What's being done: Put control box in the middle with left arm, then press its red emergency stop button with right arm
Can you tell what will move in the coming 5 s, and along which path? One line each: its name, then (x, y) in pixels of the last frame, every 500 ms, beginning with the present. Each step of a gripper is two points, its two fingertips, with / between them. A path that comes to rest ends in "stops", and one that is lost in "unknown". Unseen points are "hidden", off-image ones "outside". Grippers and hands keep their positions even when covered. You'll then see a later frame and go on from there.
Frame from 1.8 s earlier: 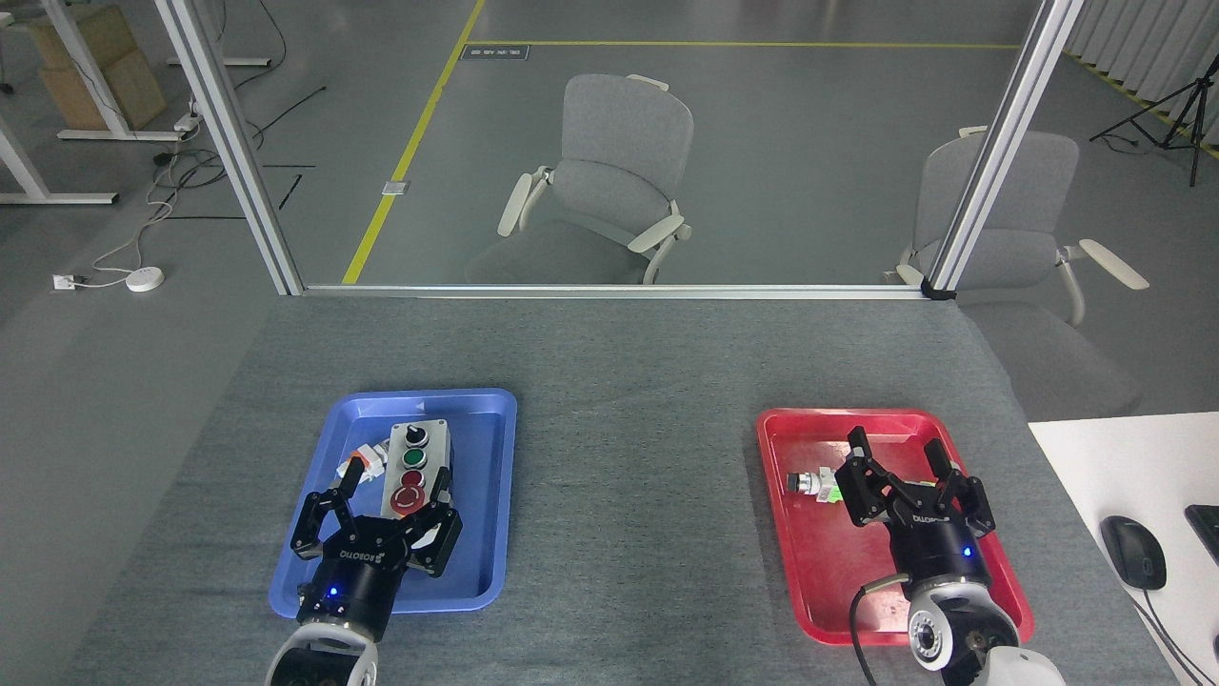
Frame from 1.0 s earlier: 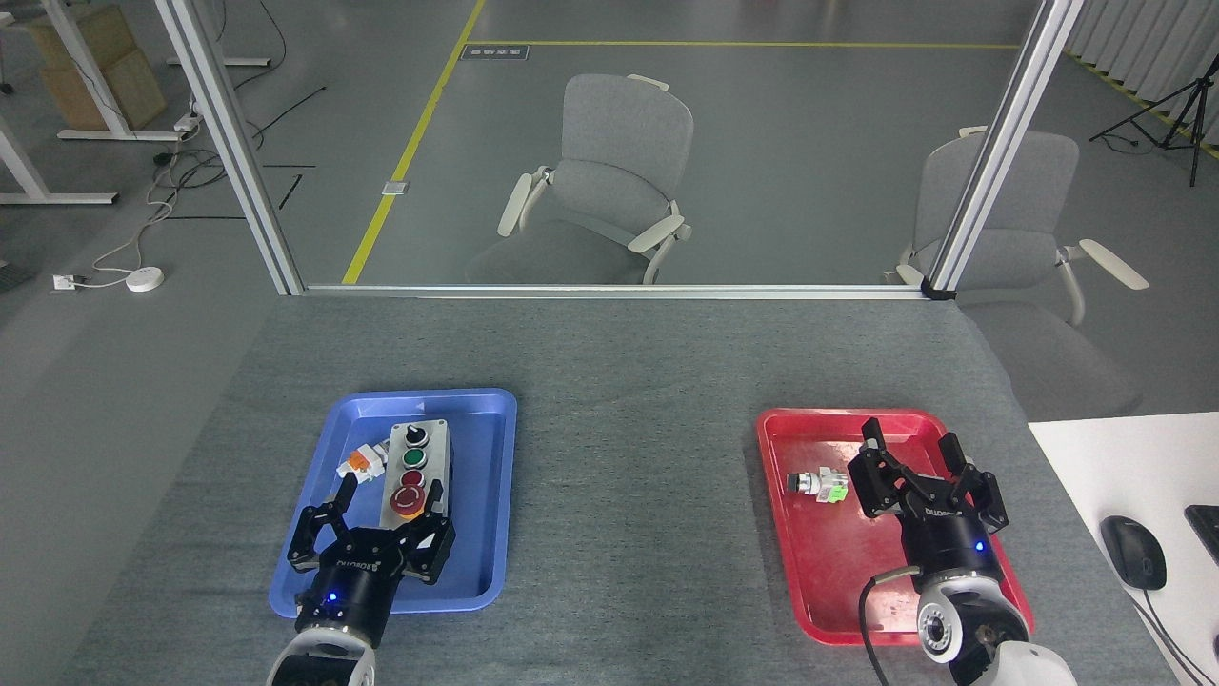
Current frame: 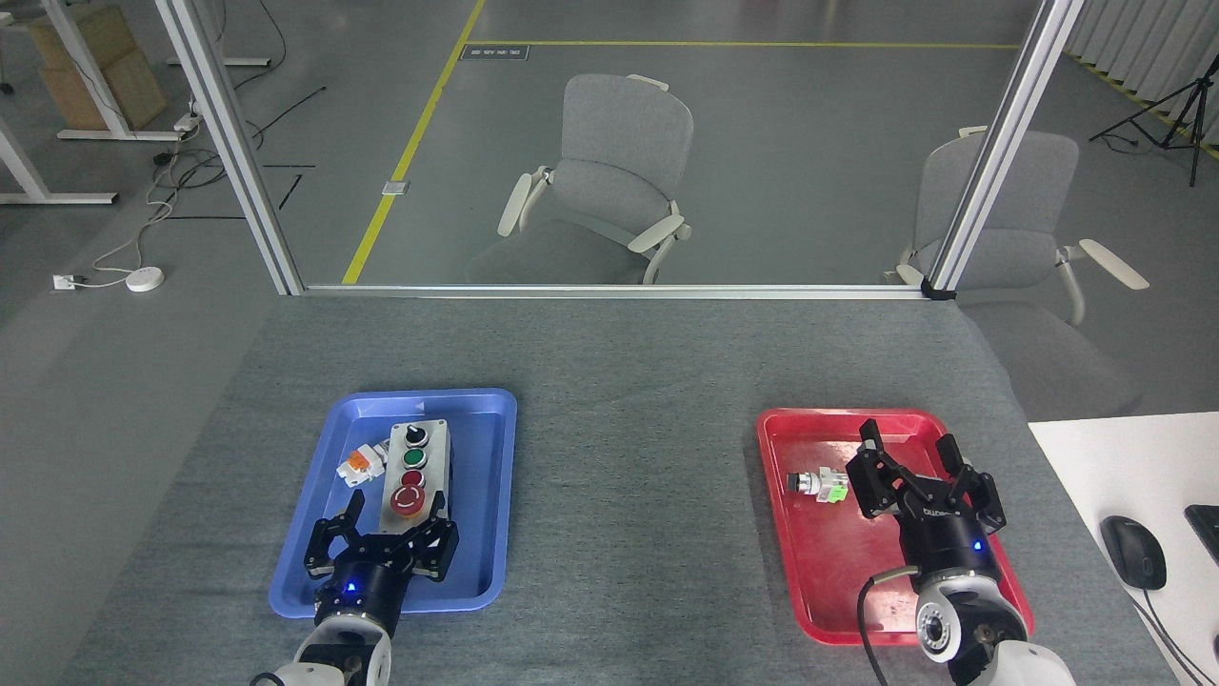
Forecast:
grey control box with buttons: (415, 478) (415, 478) (418, 478) (418, 478) (430, 450) (502, 418) (603, 432) (657, 459) (661, 482) (649, 493) (642, 496)
robot's left gripper: (358, 492)/(432, 492) (373, 509)/(444, 507) (385, 519)/(454, 515) (404, 505)/(426, 503) (409, 466)/(428, 464) (490, 437)/(510, 436) (592, 452)/(612, 455) (652, 475)/(671, 482) (645, 501)/(664, 508) (632, 505)/(652, 512) (613, 508)/(656, 522)
robot's right gripper: (939, 436)/(869, 424) (939, 436)/(869, 424) (939, 436)/(869, 424) (936, 436)/(866, 424) (936, 436)/(866, 424) (936, 436)/(867, 424) (943, 434)/(873, 421) (955, 416)/(885, 403) (961, 414)/(890, 400) stops

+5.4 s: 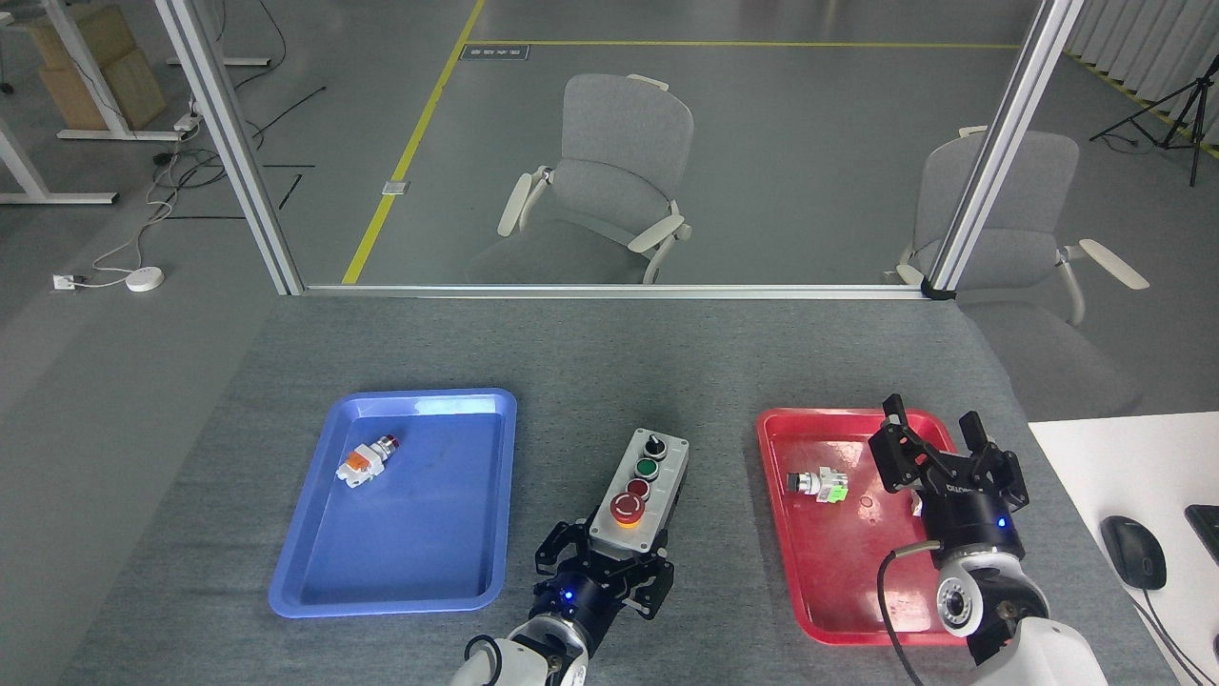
robot's left gripper: (602, 508)/(660, 527) (598, 510)/(663, 531) (551, 447)/(619, 460) (390, 435)/(462, 439) (297, 455)/(376, 447) (243, 439)/(321, 438) (245, 438)/(319, 443) (257, 436)/(332, 435) (278, 434)/(352, 433) (295, 447)/(367, 447) (292, 455)/(365, 454)
robot's right gripper: (964, 413)/(893, 400) (950, 402)/(900, 394) (787, 380)/(787, 380) (681, 447)/(681, 447) (619, 494)/(619, 494) (615, 510)/(615, 510) (620, 529)/(620, 529) (661, 465)/(642, 474) (795, 350)/(753, 343) (901, 403)/(836, 404) (948, 467)/(870, 459)

